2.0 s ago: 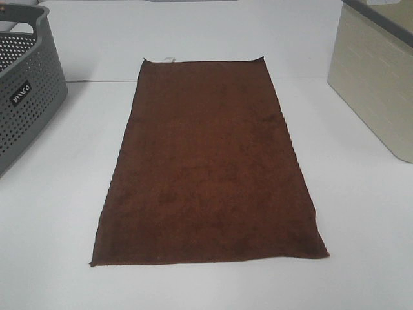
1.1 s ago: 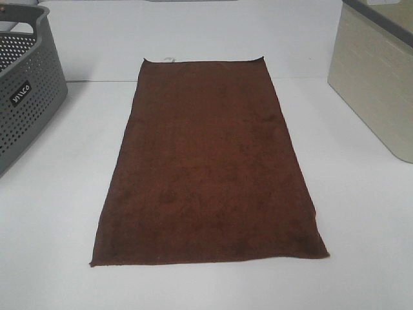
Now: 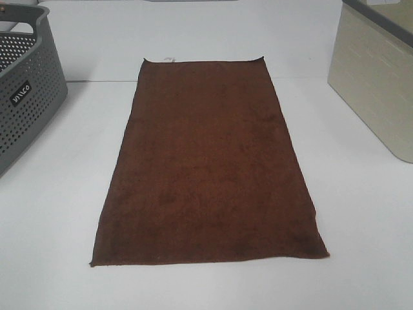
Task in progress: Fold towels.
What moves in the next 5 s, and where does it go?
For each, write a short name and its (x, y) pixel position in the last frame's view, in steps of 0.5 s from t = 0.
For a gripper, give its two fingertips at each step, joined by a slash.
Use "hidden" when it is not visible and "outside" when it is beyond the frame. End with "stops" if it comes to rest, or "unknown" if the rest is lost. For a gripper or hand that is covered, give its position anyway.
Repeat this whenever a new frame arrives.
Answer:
left gripper: outside outside outside outside outside (57, 184)/(19, 202) (96, 204)/(66, 221) (115, 204)/(92, 219) (135, 205)/(119, 217) (128, 213)/(122, 220) (113, 218)/(110, 225)
right gripper: outside outside outside outside outside (368, 206)/(412, 221) (332, 205)/(385, 219) (312, 205)/(352, 219) (292, 205)/(319, 220) (294, 213)/(303, 221) (302, 218)/(305, 223)

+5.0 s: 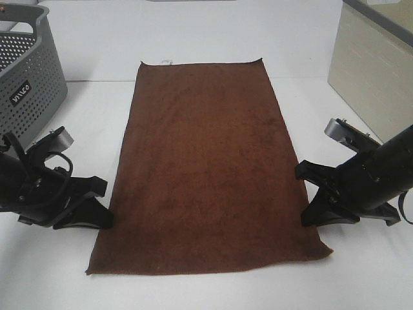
brown towel: (206, 176) (207, 206) (208, 203) (207, 154) (204, 129) (204, 115) (205, 123) stops
left gripper: (113, 218)/(110, 225) (88, 278)/(85, 287) (97, 253)/(94, 260) (122, 146)/(119, 151) (126, 87)/(123, 91) (131, 70)/(126, 75) (139, 78)/(121, 88) (137, 85)/(107, 100) (131, 97)/(90, 116) (128, 121)/(84, 138) (150, 130)/(112, 144)
right gripper: (302, 218)/(305, 223) (327, 286)/(331, 294) (323, 245)/(327, 253) (293, 140)/(296, 145) (280, 82)/(283, 85) (273, 69)/(279, 73) (264, 82)/(286, 88) (266, 85)/(299, 93) (269, 97)/(310, 107) (271, 126)/(313, 137) (269, 135)/(305, 143)

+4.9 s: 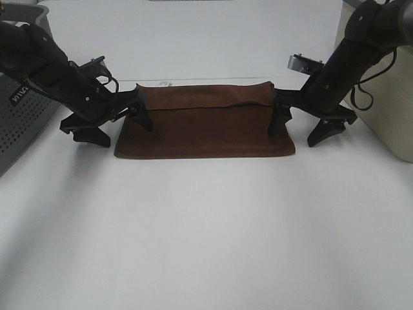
brown towel: (205, 123) (204, 122) (203, 125) (202, 134) (201, 143) (202, 142) (202, 140) (202, 138) (202, 138) (184, 136) (156, 130)
left gripper: (152, 129)/(109, 144) (136, 140)/(129, 143) (126, 132)/(123, 135) (116, 139)/(112, 141) (106, 145)/(102, 148) (113, 141)/(101, 146) (123, 135)/(102, 144) (133, 130)/(103, 141) (131, 133)/(116, 141) (112, 125)/(107, 127) (108, 96)/(103, 98)
right gripper: (270, 135)/(310, 144) (266, 137)/(274, 139) (279, 142)/(283, 144) (287, 145)/(290, 146) (294, 147)/(298, 149) (286, 139)/(302, 144) (276, 130)/(305, 139) (267, 121)/(308, 133) (266, 120)/(308, 133) (266, 115)/(309, 128) (270, 97)/(315, 110)

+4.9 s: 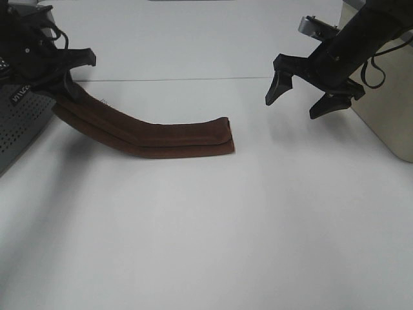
brown towel: (146, 130) (183, 132) (190, 136) (190, 136) (192, 136) (196, 137) stops
left gripper: (76, 97)/(71, 99) (192, 93)/(185, 96) (236, 96)/(199, 107) (184, 71)/(145, 80) (144, 51)/(102, 58) (135, 46)/(91, 49) (106, 25)/(58, 22) (86, 9)/(34, 3) outside outside outside
right gripper: (267, 103)/(312, 116) (276, 82)/(323, 96) (273, 91)/(321, 106) (214, 96)/(253, 117) (177, 97)/(212, 122) (202, 90)/(242, 107) (244, 81)/(295, 90) (320, 100)/(365, 106) (383, 132)/(412, 139) outside outside

